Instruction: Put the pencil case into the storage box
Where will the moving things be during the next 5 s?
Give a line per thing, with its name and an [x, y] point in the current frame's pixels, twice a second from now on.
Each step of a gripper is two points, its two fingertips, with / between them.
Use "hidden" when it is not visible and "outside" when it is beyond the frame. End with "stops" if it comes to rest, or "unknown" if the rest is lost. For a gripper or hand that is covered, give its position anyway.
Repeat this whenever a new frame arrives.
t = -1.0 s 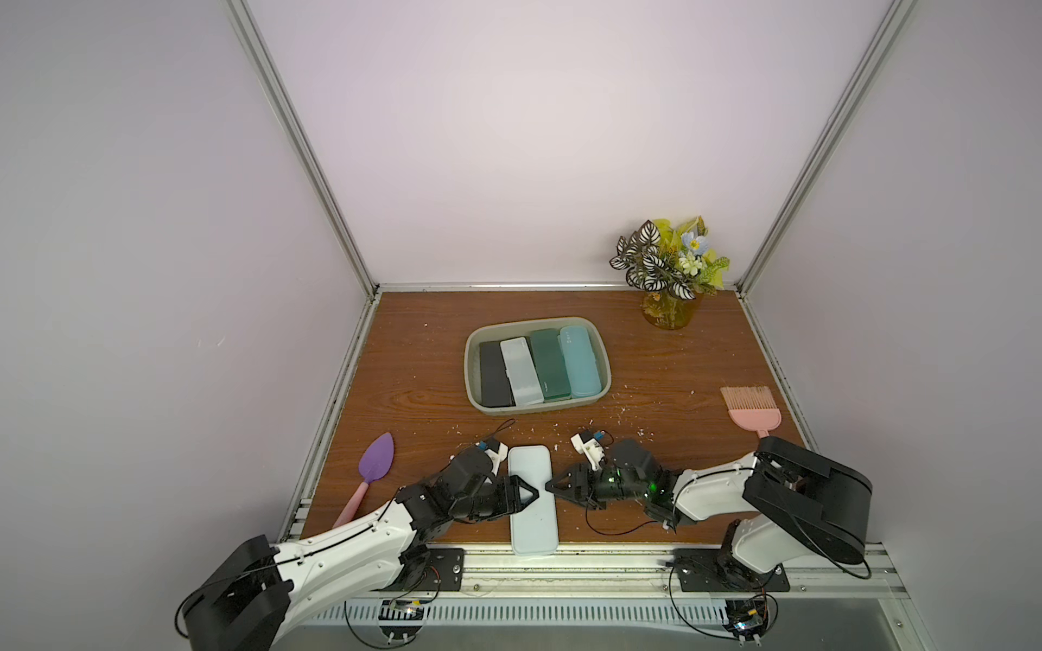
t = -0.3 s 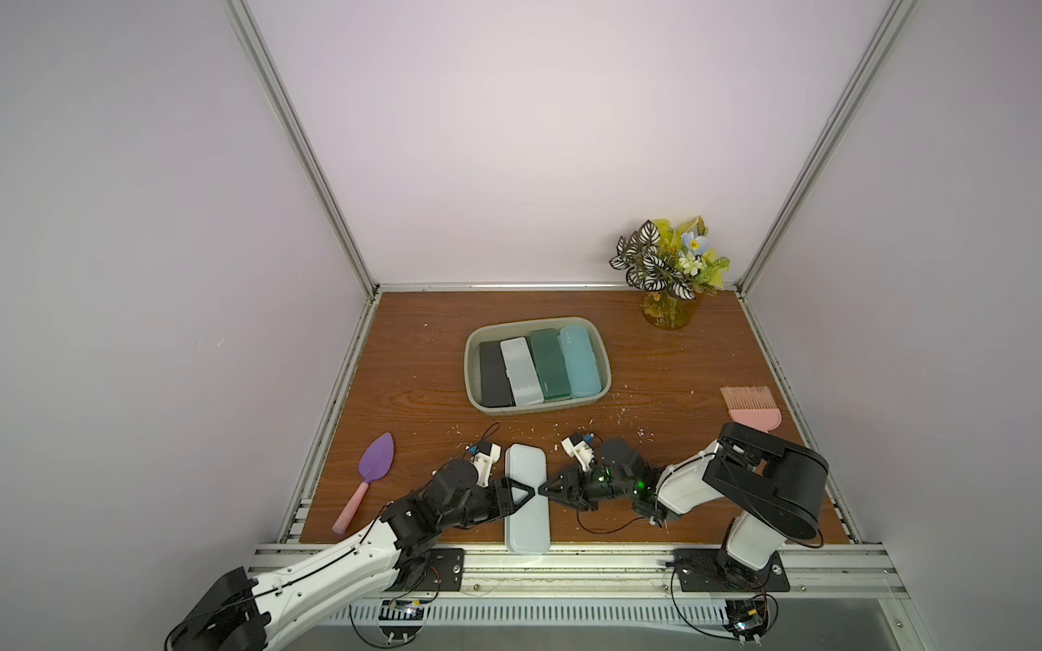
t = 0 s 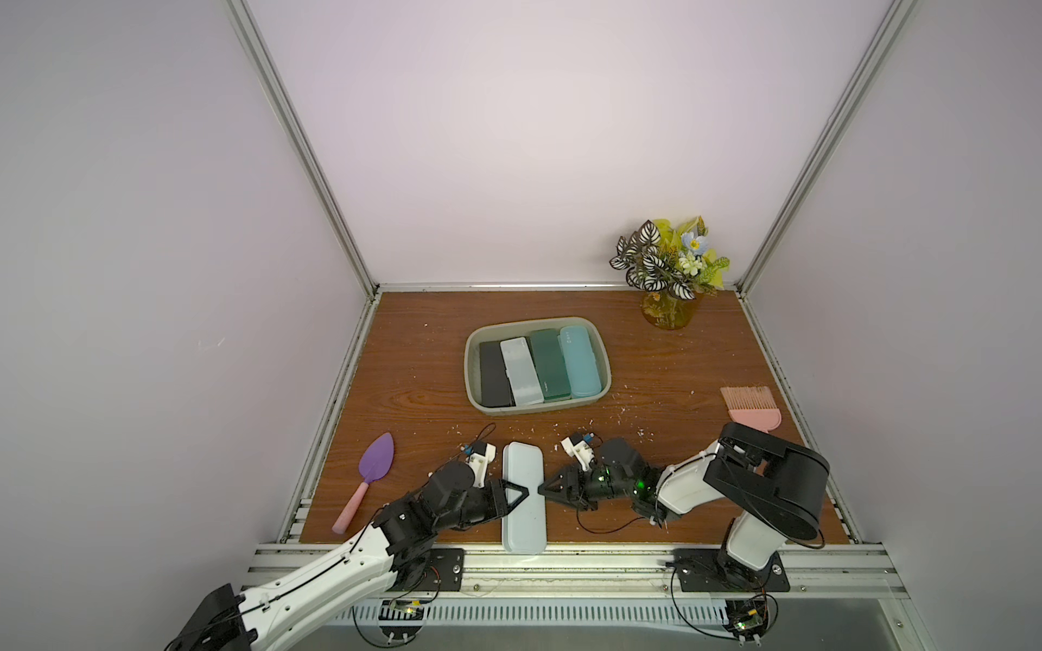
pale blue-white pencil case: [523, 498] [502, 420] [487, 369] stops
robot's left gripper: [521, 497]/[528, 494] [497, 420]/[506, 416] [484, 368]/[492, 363] [483, 366]/[489, 361] [489, 363]/[495, 358] [477, 362]/[499, 349] [458, 354]/[487, 343] [417, 369]/[455, 358] [395, 397]/[434, 384] [380, 397]/[420, 383] [382, 402]/[422, 388]
robot's right gripper: [540, 493]/[546, 498] [551, 463]/[559, 467] [565, 456]/[574, 461] [573, 459]/[583, 465] [573, 460]/[583, 466] [573, 459]/[582, 466] [573, 460]/[583, 466] [598, 395]/[621, 396] [683, 379]/[715, 386] [704, 379]/[743, 392] [687, 379]/[727, 385]

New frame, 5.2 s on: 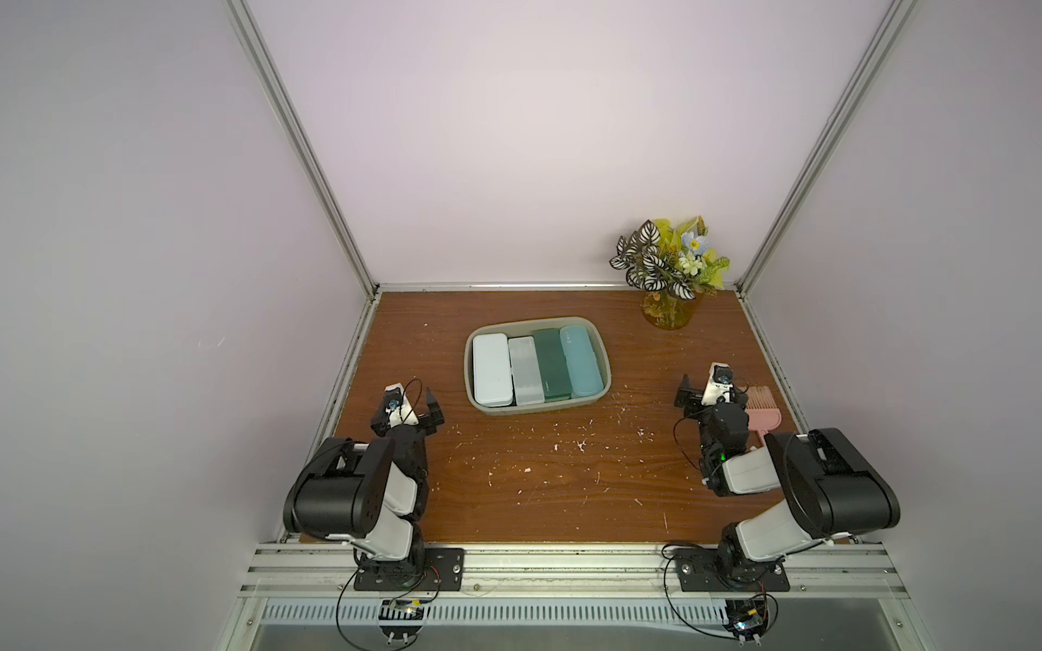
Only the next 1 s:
robot's left gripper: [388, 402]/[427, 390] [406, 372]/[445, 370] [408, 374]/[447, 372]

